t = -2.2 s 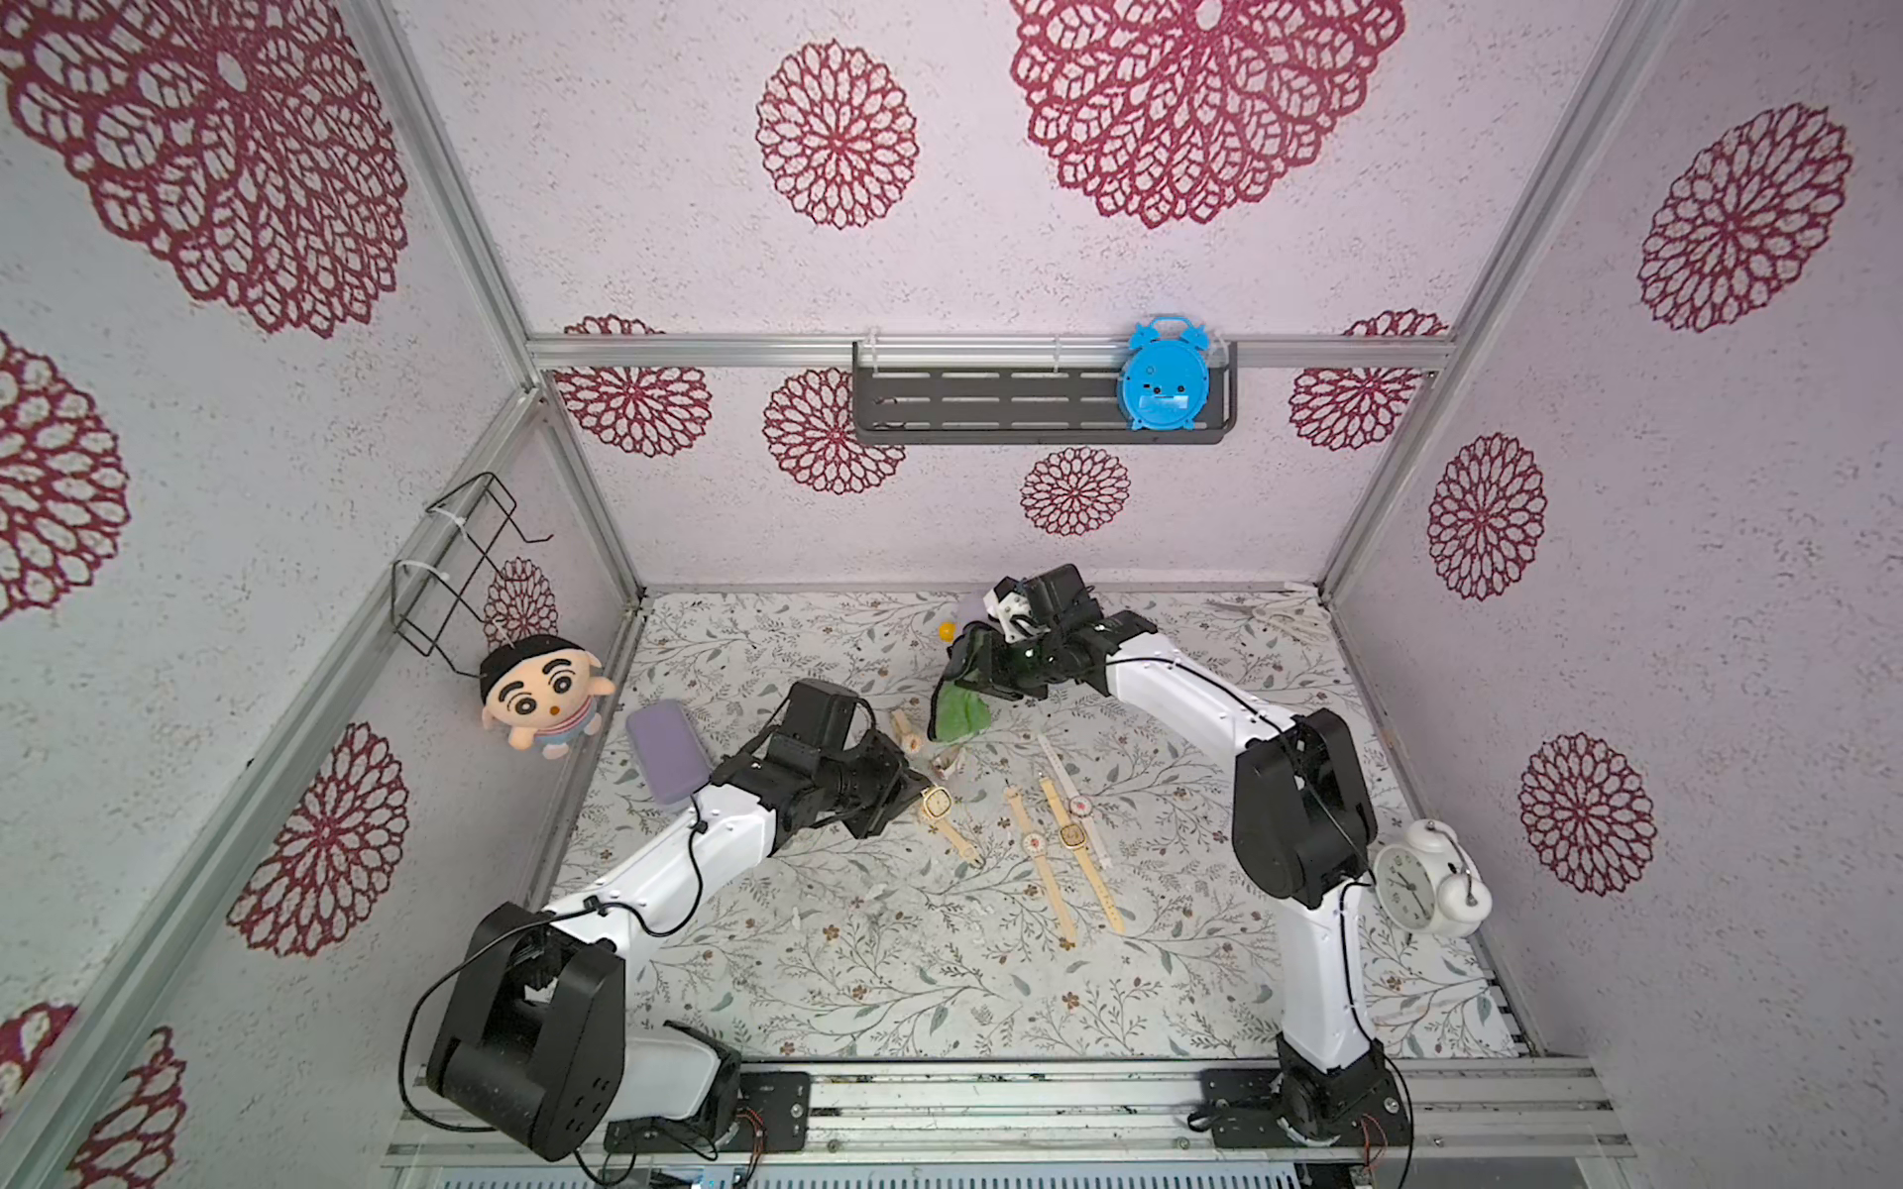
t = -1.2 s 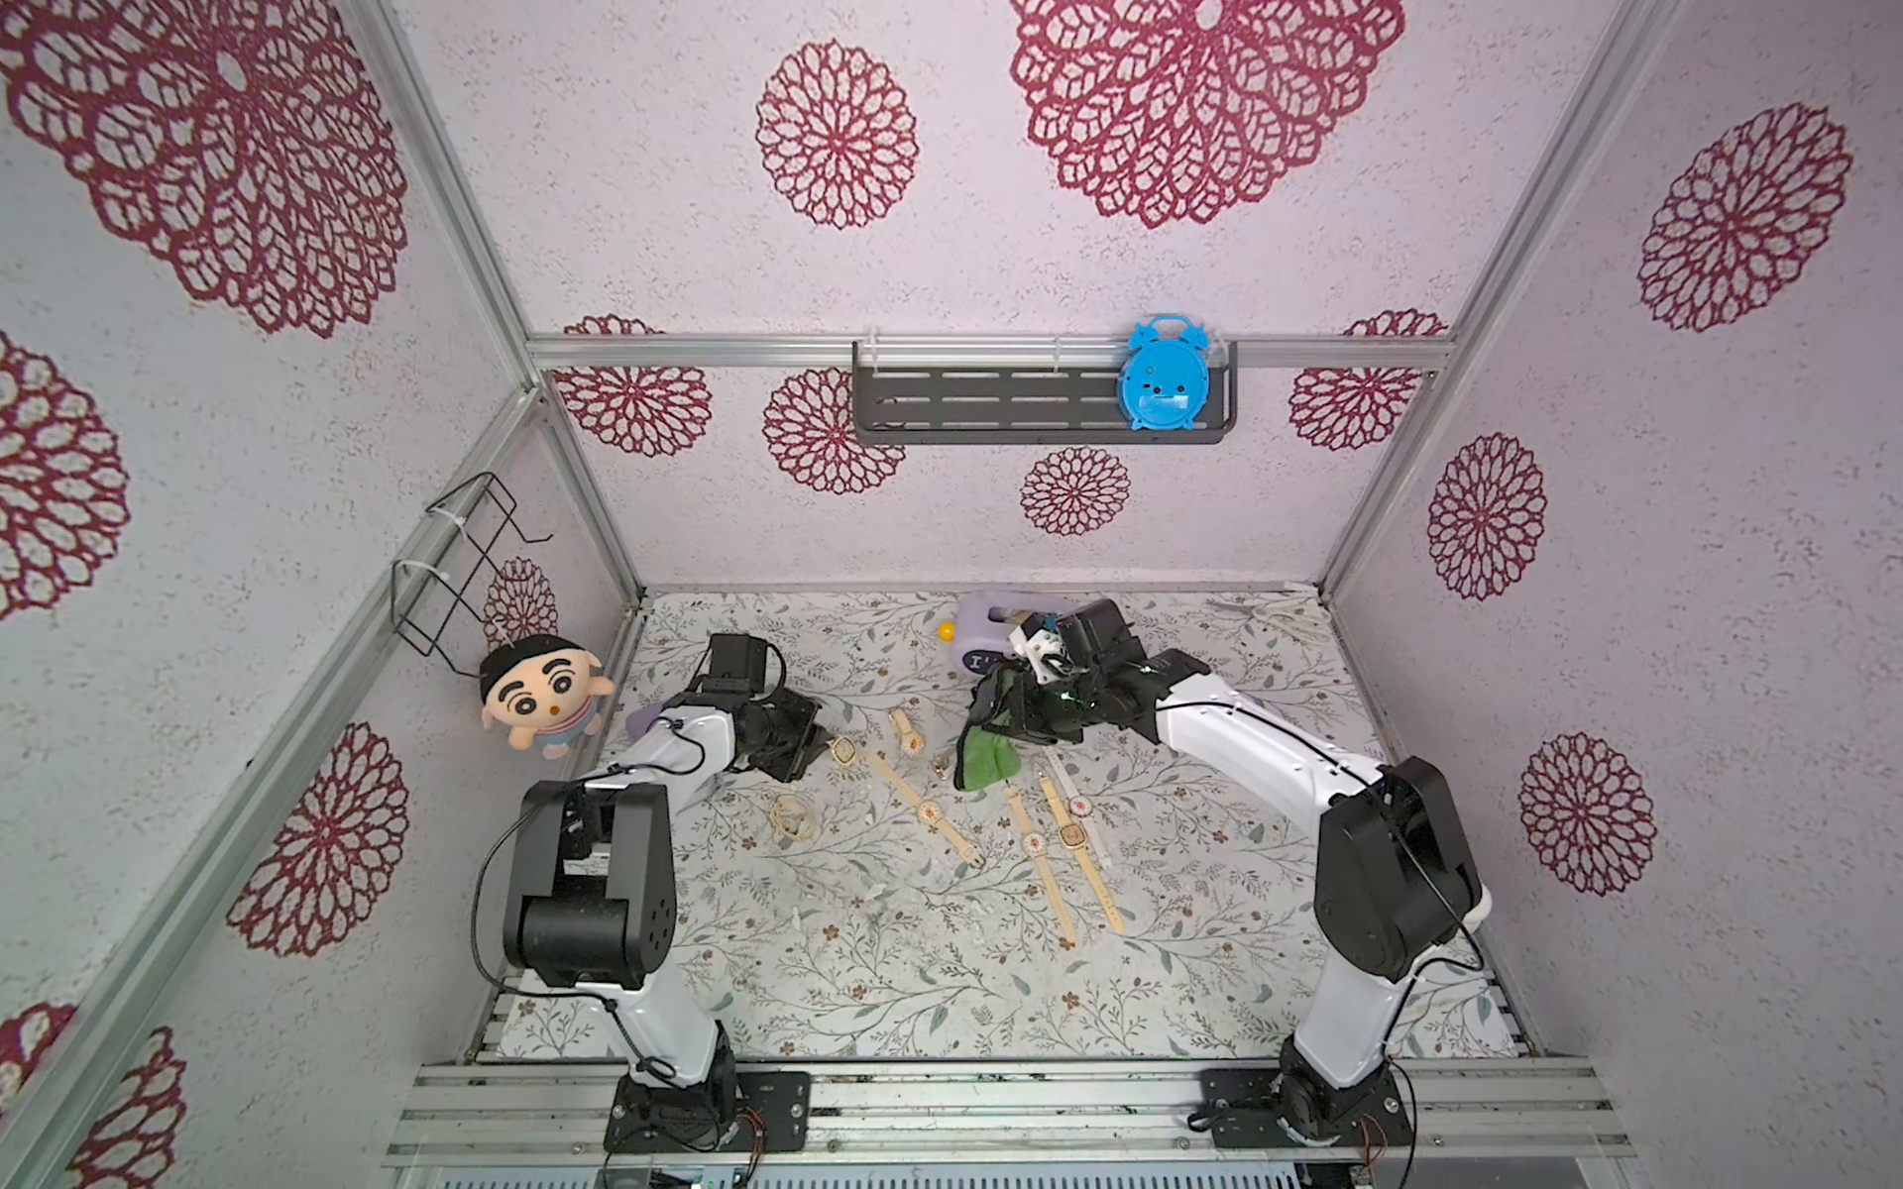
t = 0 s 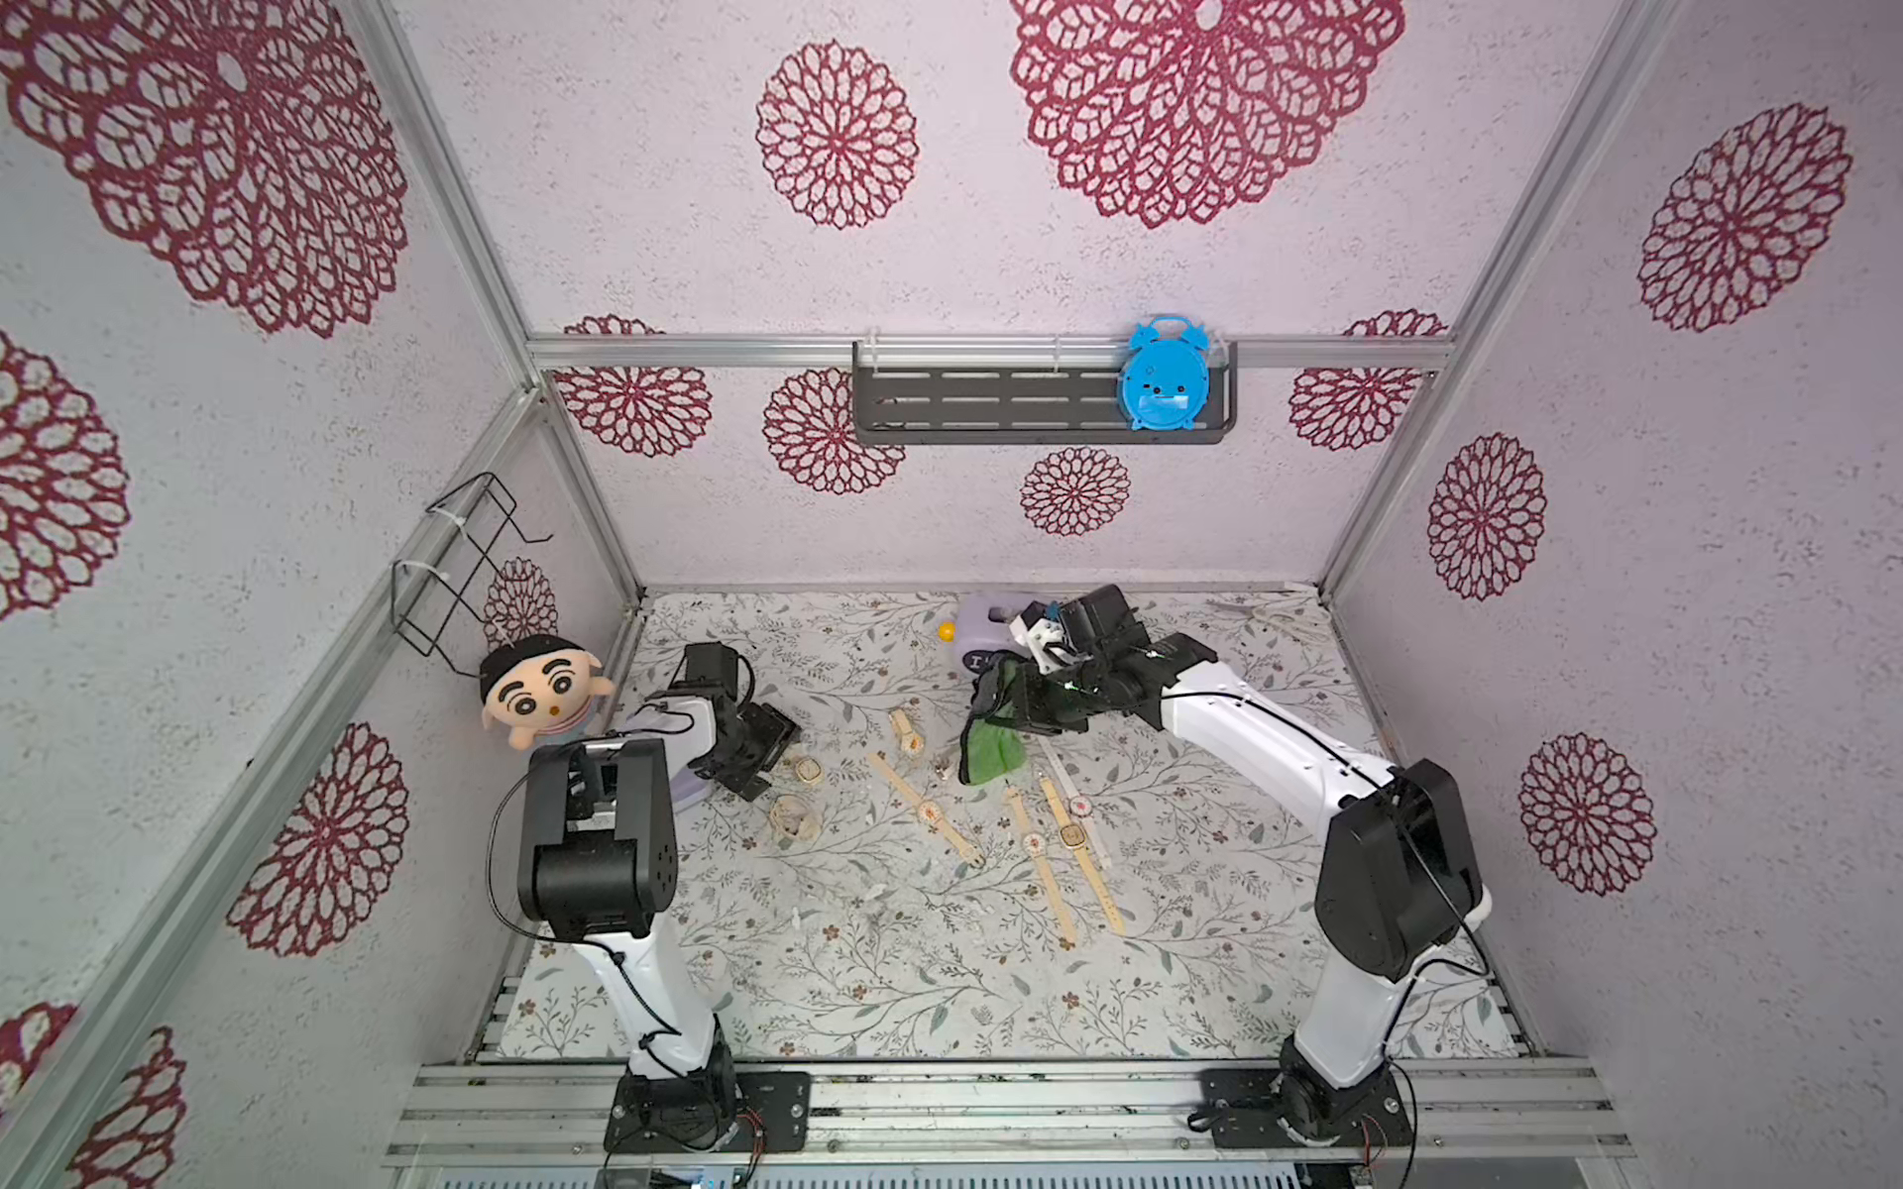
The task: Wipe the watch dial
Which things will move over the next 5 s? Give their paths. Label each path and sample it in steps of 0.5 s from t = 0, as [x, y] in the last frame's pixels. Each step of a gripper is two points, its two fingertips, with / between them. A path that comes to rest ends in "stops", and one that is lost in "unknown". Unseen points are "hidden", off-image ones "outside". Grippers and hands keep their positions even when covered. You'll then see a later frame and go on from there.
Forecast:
green and grey cloth: [990, 740] [993, 743] [1002, 747] [1012, 750] [1029, 752] [1038, 754] [1044, 755] [1047, 755] stops
robot's left gripper: [769, 782]/[797, 741] [772, 763]/[813, 707] [780, 767]/[805, 735] [824, 716]/[852, 690] [860, 731]/[899, 706] [869, 716]/[909, 694] [873, 715]/[912, 695] [902, 738]/[940, 718] [896, 736]/[932, 717] [891, 732]/[918, 716] [893, 735]/[913, 724]
robot's right gripper: [991, 716]/[996, 717] [992, 720]/[998, 720] [994, 718]/[999, 719] [1014, 725]/[1019, 726] [1030, 731]/[1035, 732] [1041, 732]/[1047, 733] [1049, 729]/[1054, 731] stops

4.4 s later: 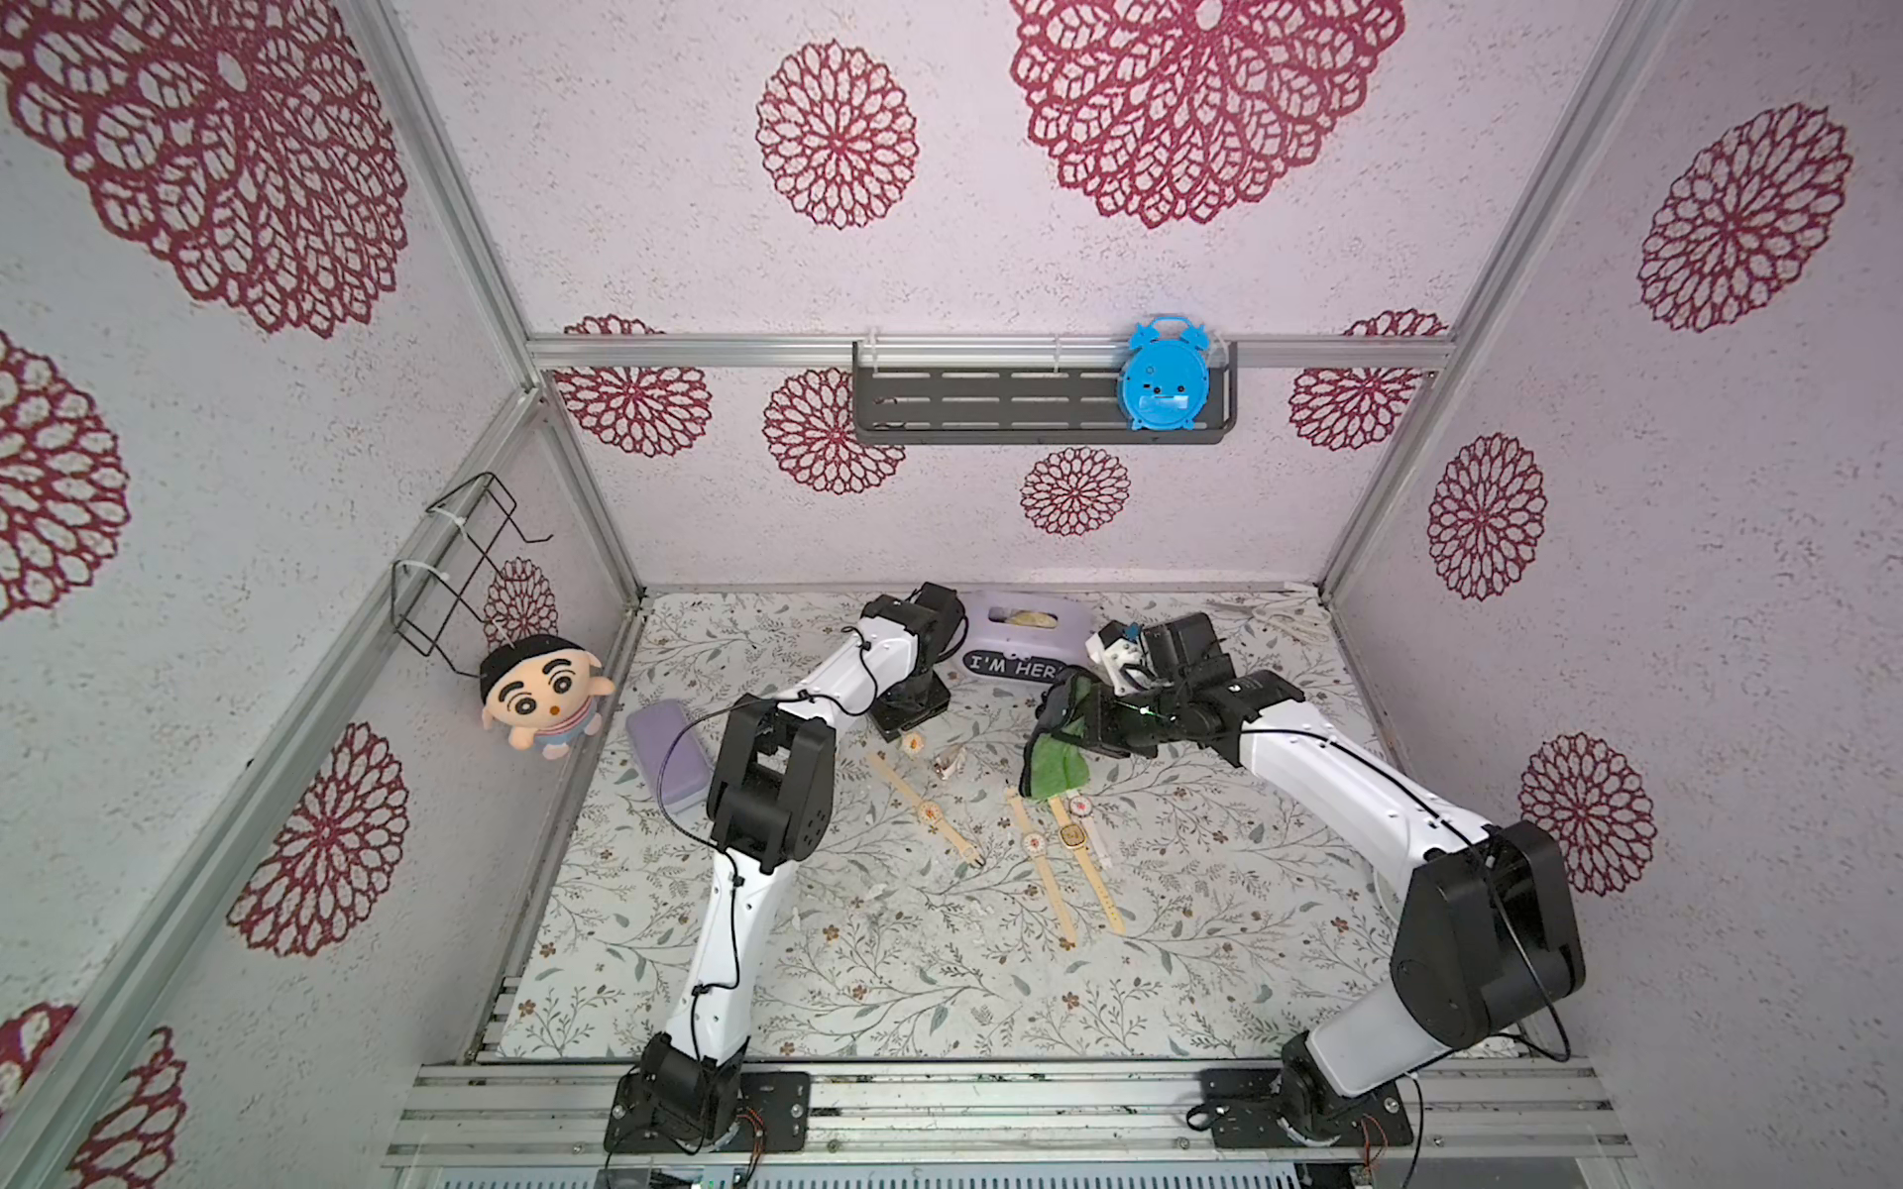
green and grey cloth: [1053, 752] [1057, 747] [1062, 743] [1060, 737] [1027, 741] [969, 759] [947, 746] [962, 722] [993, 749] [976, 778] [972, 743]
beige-strap watch: [907, 734] [908, 733] [909, 732] [912, 713] [919, 690] [925, 701] [925, 731] [928, 758] [932, 753] [939, 738] [943, 756]
robot's left gripper: [889, 735]/[919, 718] [893, 734]/[916, 721] [891, 732]/[898, 729] [893, 705]/[901, 701] [896, 697]/[898, 696] [906, 695]/[908, 693] [915, 732]/[917, 731] [919, 766]/[921, 764] [917, 763]/[919, 762] [930, 744]/[931, 742] [939, 754]/[941, 752]
robot's right gripper: [1056, 732]/[1061, 733] [1059, 730]/[1065, 731] [1067, 722]/[1072, 724] [1066, 720]/[1071, 721] [1030, 726]/[1035, 727] [969, 743]/[974, 745] [944, 718]/[948, 721] [961, 686]/[966, 689] [995, 730]/[999, 733] [984, 786]/[988, 788] [963, 725]/[968, 728]

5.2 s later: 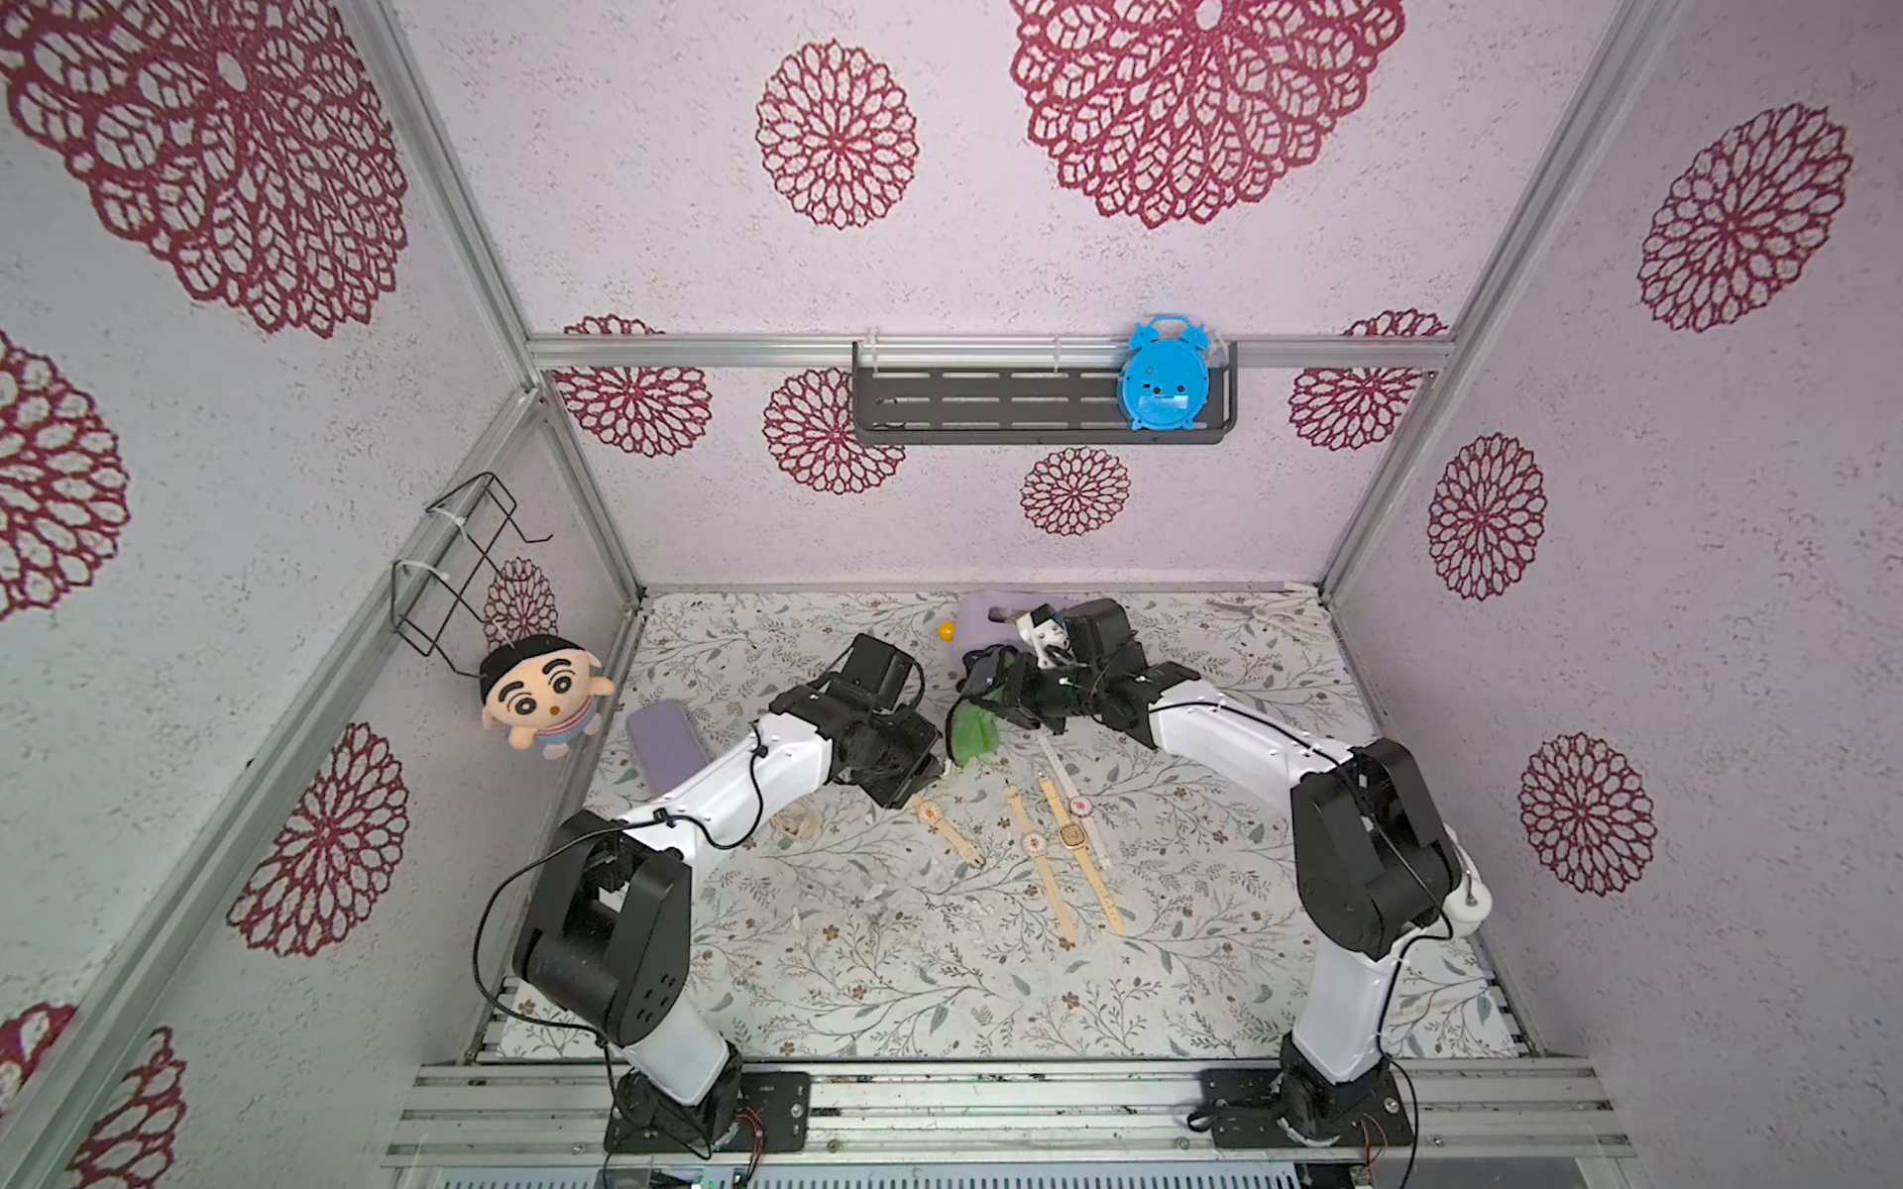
green and grey cloth: [975, 716] [1008, 734] [1021, 749] [1029, 760] [1031, 765] [1032, 770] [1035, 767] [999, 800] [978, 794] [946, 764] [940, 737]
beige-strap watch: [943, 770] [922, 811] [901, 851] [889, 873] [889, 872] [889, 871] [898, 868] [901, 871] [925, 755] [934, 731] [940, 707]
robot's left gripper: [940, 773]/[941, 771] [910, 825]/[911, 823] [874, 884]/[875, 882] [849, 880]/[884, 852] [842, 888]/[900, 848] [856, 888]/[905, 860] [881, 872]/[889, 868] [884, 868]/[890, 864] [901, 750]/[905, 743] [921, 731]/[924, 724] [921, 712]/[925, 706]
robot's right gripper: [974, 698]/[978, 700] [1013, 717]/[1017, 720] [1033, 733]/[1037, 736] [1033, 736]/[1038, 739] [1032, 741]/[1036, 744] [1034, 749]/[1039, 752] [1033, 748]/[1038, 750] [996, 780]/[1001, 782] [975, 775]/[980, 777] [945, 745]/[948, 748] [941, 712]/[945, 715]

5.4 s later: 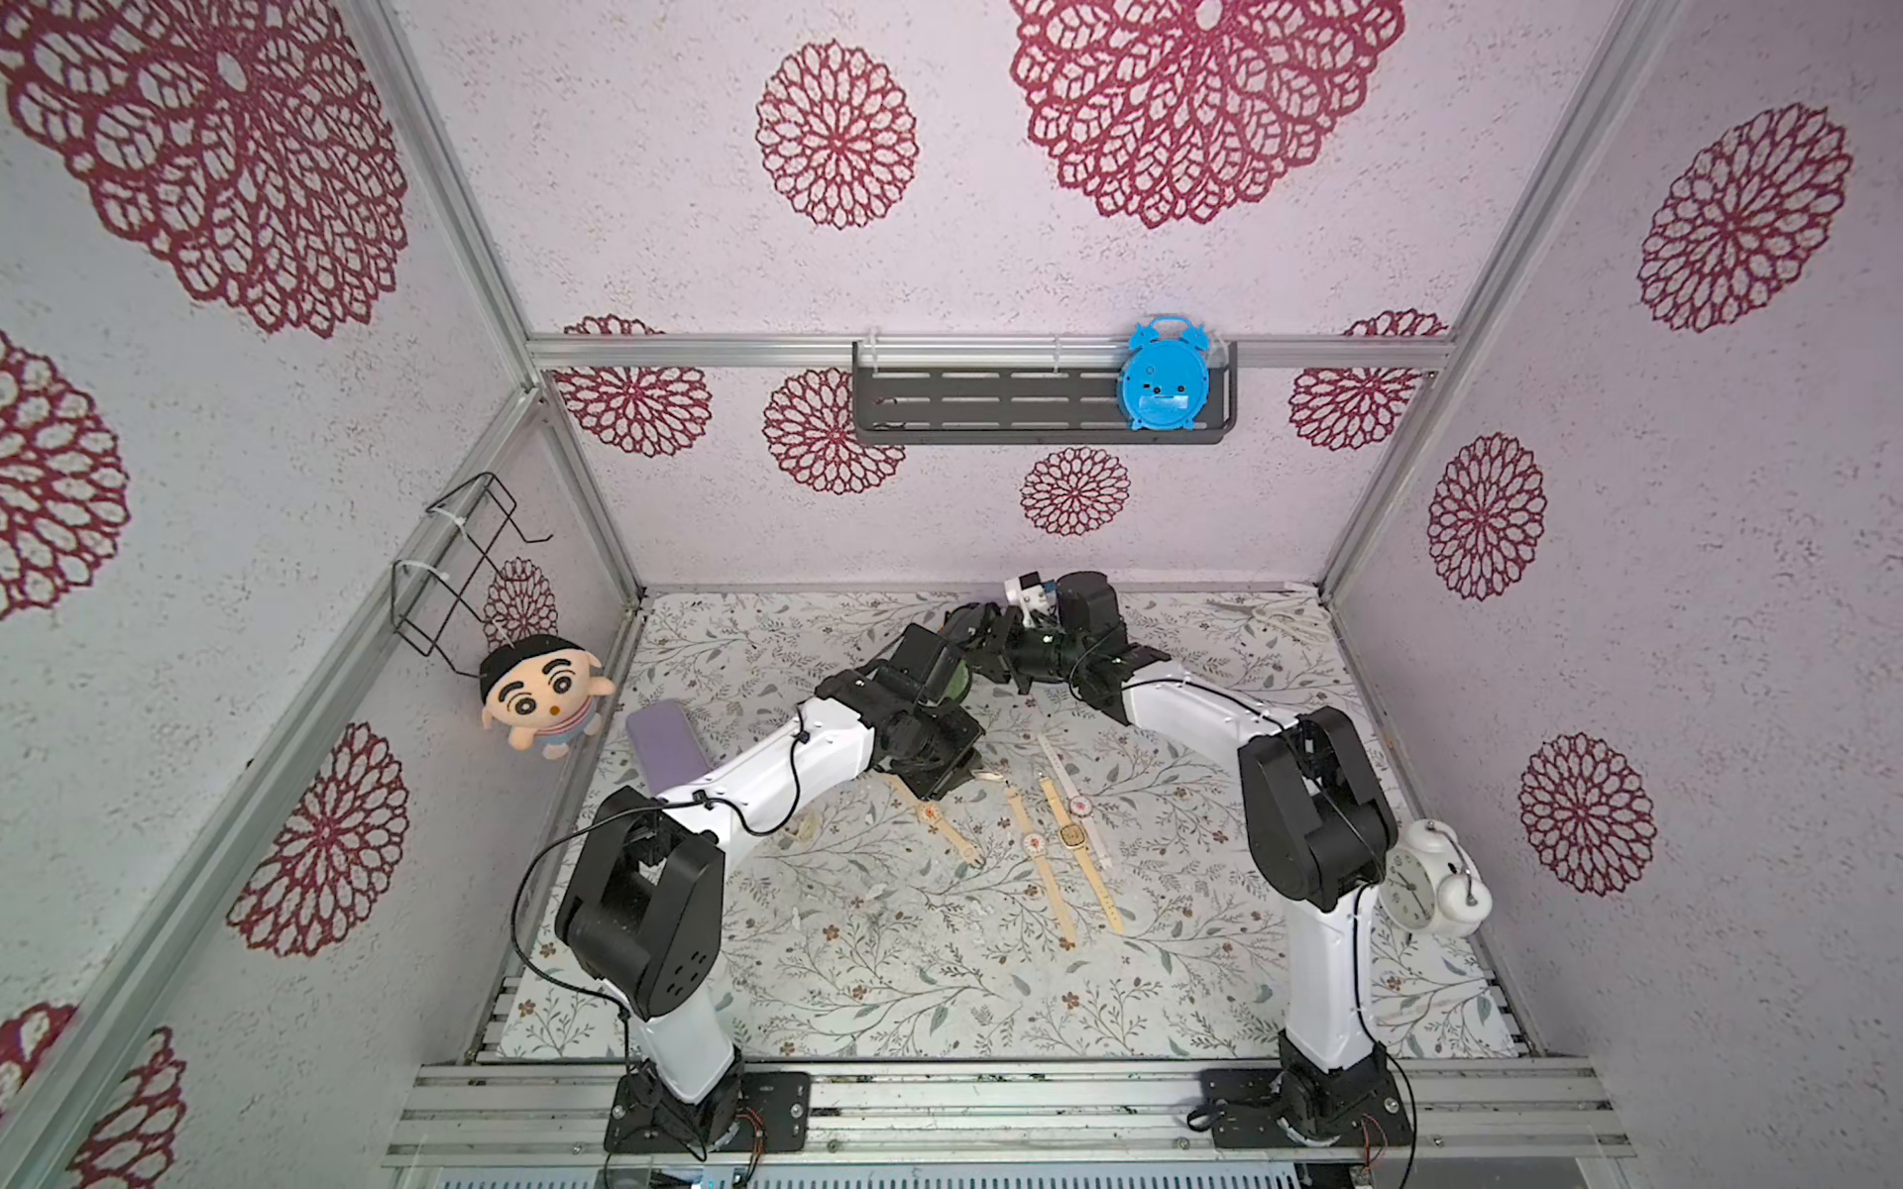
green and grey cloth: [960, 660] [996, 663] [989, 732] [976, 762] [966, 739] [976, 729] [994, 732] [1011, 734] [963, 770] [948, 749] [964, 754]
beige-strap watch: [990, 770] [957, 791] [954, 754] [955, 726] [957, 724] [950, 733] [945, 738] [940, 743] [943, 719] [940, 722] [935, 736]
robot's left gripper: [975, 771]/[980, 765] [947, 788]/[950, 782] [934, 740]/[936, 733] [955, 725]/[957, 719] [954, 720]/[956, 714] [949, 735]/[951, 729] [950, 735]/[952, 729] [927, 738]/[929, 732] [935, 717]/[936, 711] [933, 723]/[934, 717] [915, 748]/[919, 743]
robot's right gripper: [949, 643]/[951, 647] [1004, 644]/[1006, 649] [997, 751]/[1001, 754] [977, 735]/[981, 739] [969, 717]/[972, 722] [978, 692]/[980, 697] [998, 704]/[1000, 709] [1014, 713]/[1016, 717] [968, 750]/[971, 753] [950, 724]/[953, 728] [949, 702]/[952, 706]

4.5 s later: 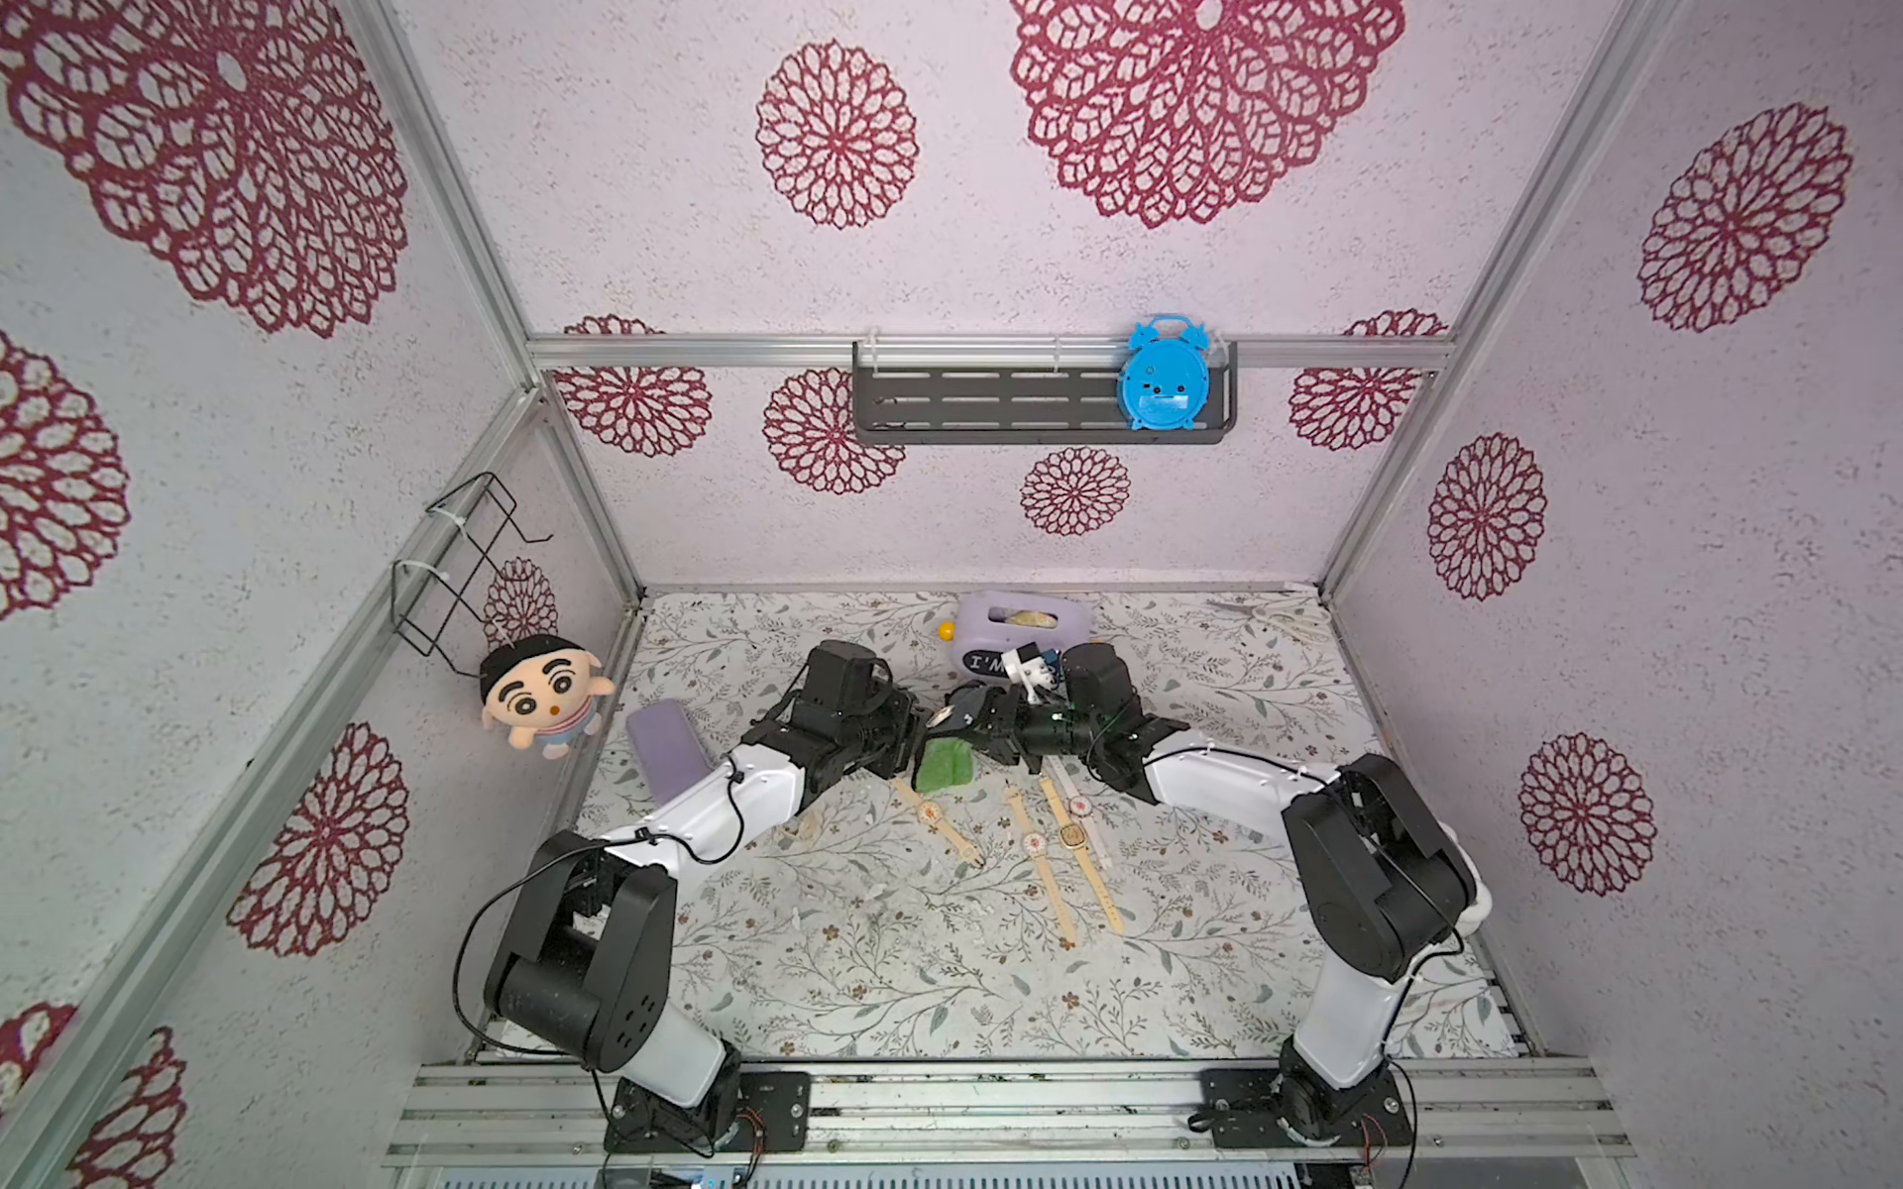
green and grey cloth: [948, 749] [964, 754] [980, 760] [991, 759] [977, 732] [985, 681] [1012, 696] [1022, 714] [1023, 716] [1025, 716] [1052, 726]
beige-strap watch: [940, 722] [935, 736] [931, 750] [928, 760] [930, 757] [931, 789] [888, 834] [865, 858] [855, 867] stops
robot's left gripper: [933, 723]/[934, 717] [915, 748]/[919, 743] [924, 793]/[927, 786] [922, 755]/[924, 749] [925, 751]/[927, 745] [932, 800]/[935, 794] [877, 835]/[880, 829] [851, 874]/[854, 869] [826, 888]/[869, 843] [823, 833]/[877, 784] [845, 768]/[915, 754]
robot's right gripper: [950, 724]/[953, 728] [949, 702]/[952, 706] [998, 650]/[999, 654] [986, 753]/[989, 757] [953, 723]/[956, 726] [985, 648]/[988, 651] [1017, 682]/[1019, 686] [1023, 693]/[1027, 696] [1024, 696]/[1027, 699] [1026, 696]/[1029, 699] [1049, 703]/[1052, 707]

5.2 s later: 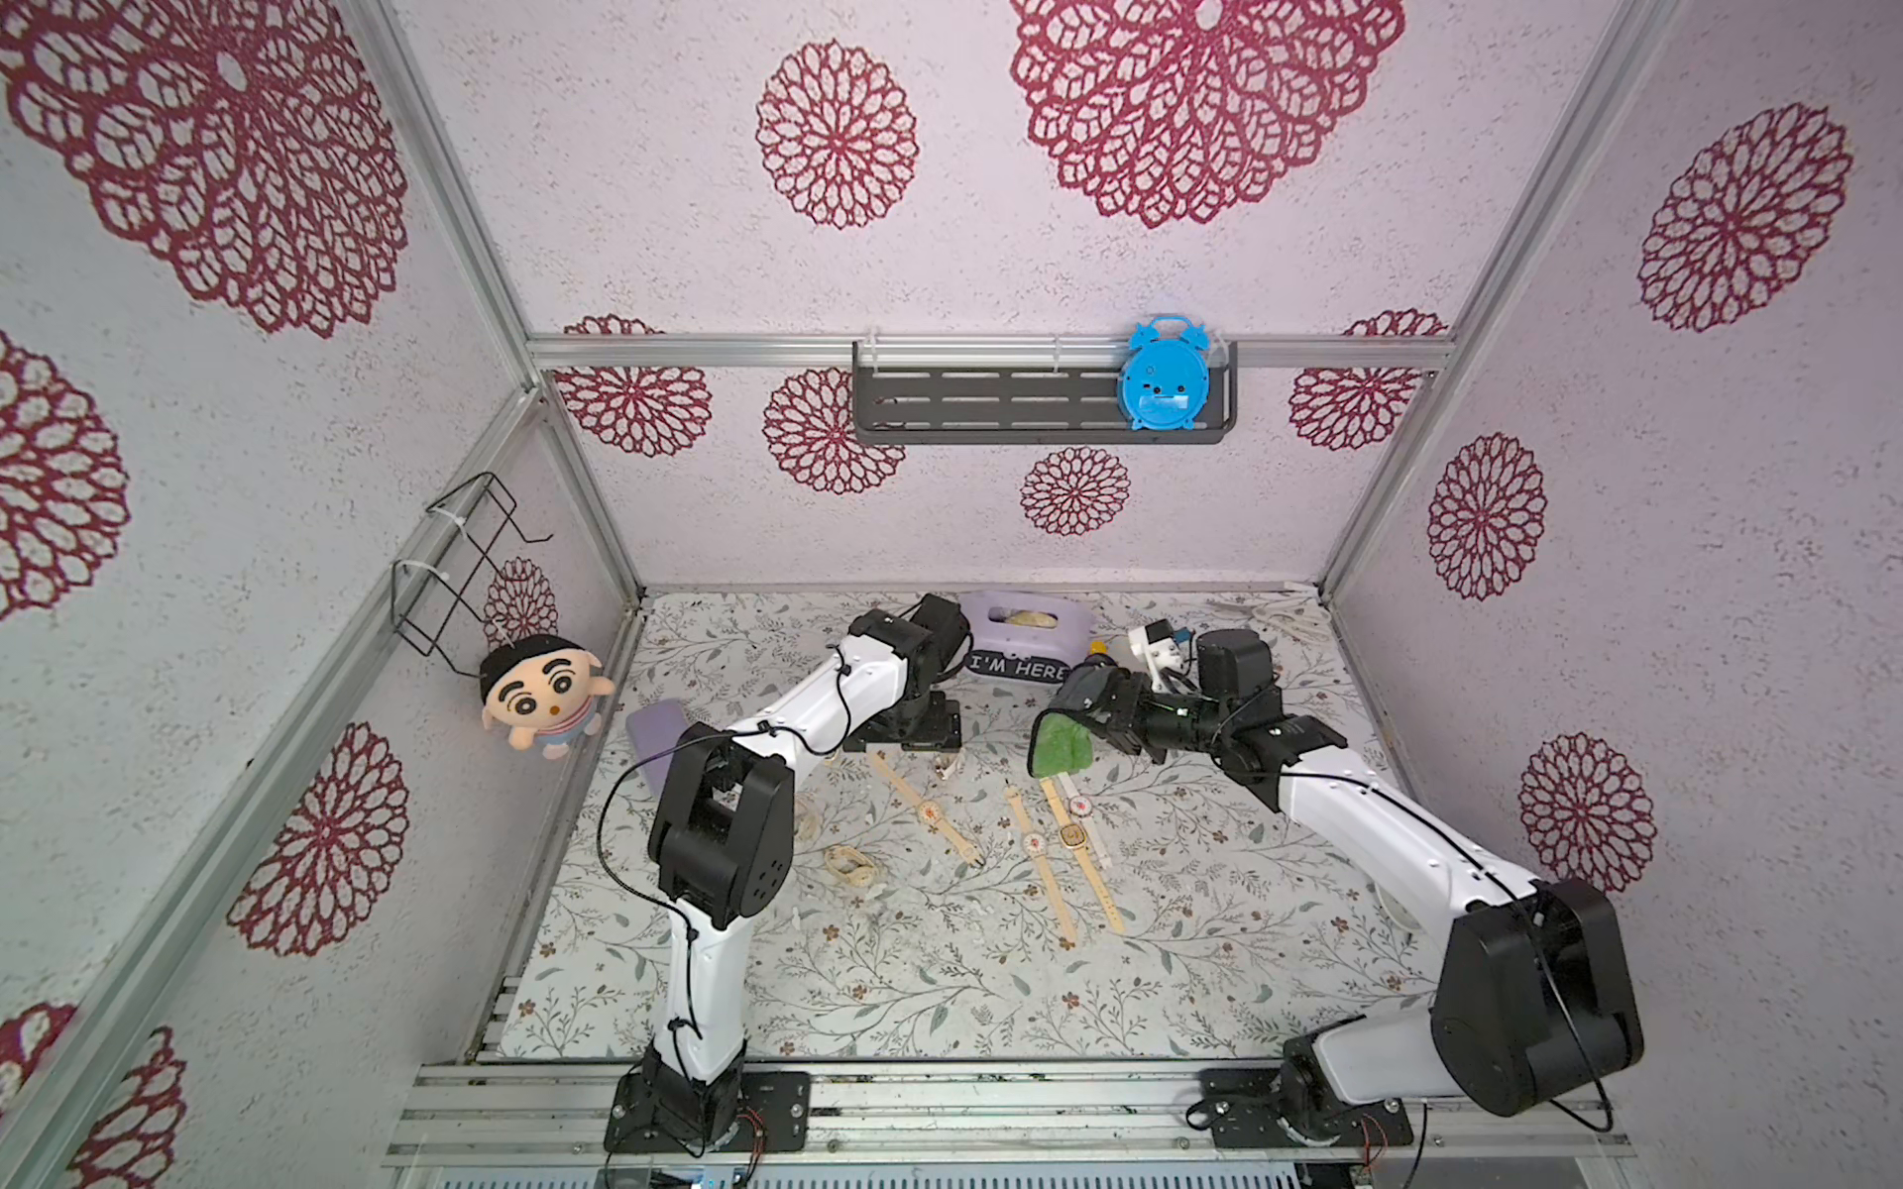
green and grey cloth: [1065, 731] [1097, 740] stops
robot's left gripper: [865, 746]/[936, 746] [931, 725]/[996, 746] [937, 752]/[994, 769] [933, 761]/[982, 773] [942, 767]/[962, 770] [945, 774]/[955, 775] [957, 800]/[965, 798] [973, 752]/[979, 749] [966, 765]/[980, 751] [932, 774]/[983, 740] [947, 788]/[1012, 771]
robot's right gripper: [1068, 709]/[1072, 712] [1106, 719]/[1108, 723] stops

